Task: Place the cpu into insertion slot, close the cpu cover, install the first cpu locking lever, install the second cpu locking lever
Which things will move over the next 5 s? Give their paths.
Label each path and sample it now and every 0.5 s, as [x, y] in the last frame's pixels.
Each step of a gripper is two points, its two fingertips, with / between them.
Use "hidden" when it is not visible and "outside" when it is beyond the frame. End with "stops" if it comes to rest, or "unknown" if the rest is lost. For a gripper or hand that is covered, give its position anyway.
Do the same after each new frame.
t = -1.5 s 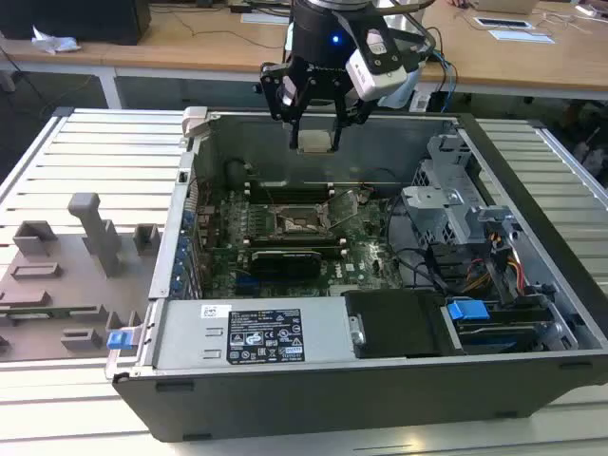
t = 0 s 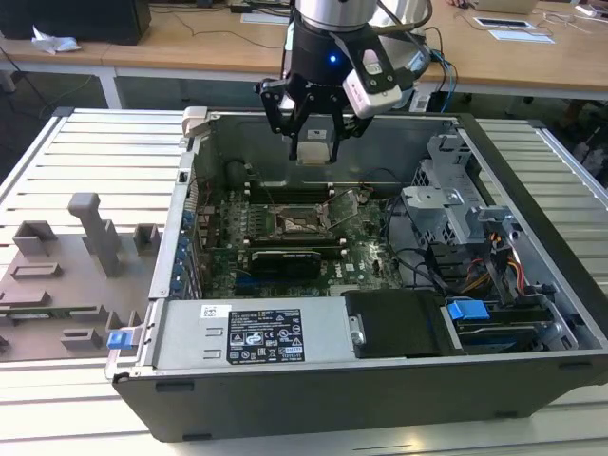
silver square CPU: [313, 154] [313, 157] [313, 160] [313, 162] [312, 165] [312, 168] [311, 172] [311, 176] [311, 179] [310, 182] [309, 185]
gripper: [329, 161]/[296, 160] [328, 164]/[295, 163] [328, 166]/[295, 165] [327, 169]/[295, 168] [327, 172]/[295, 171] [327, 175]/[295, 174] [326, 179]/[295, 177] [326, 182]/[294, 180] [325, 184]/[294, 183] [325, 187]/[294, 186] [324, 190]/[294, 189]

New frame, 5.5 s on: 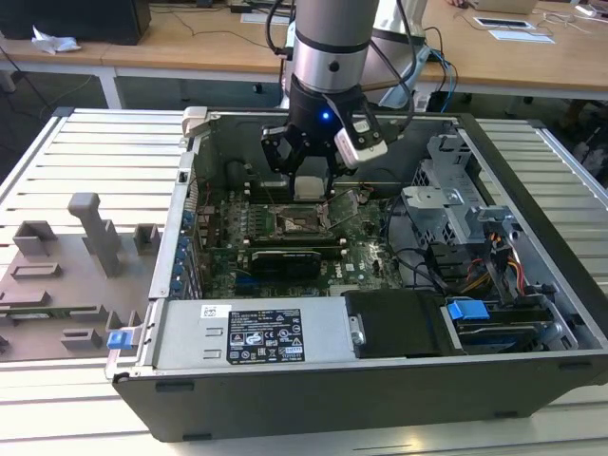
silver square CPU: [309, 188] [309, 190] [309, 193] [309, 196] [309, 198] [308, 200] stops
gripper: [324, 193]/[294, 192] [324, 196]/[294, 195] [323, 199]/[293, 198] [323, 201]/[293, 200] [323, 203]/[293, 203] stops

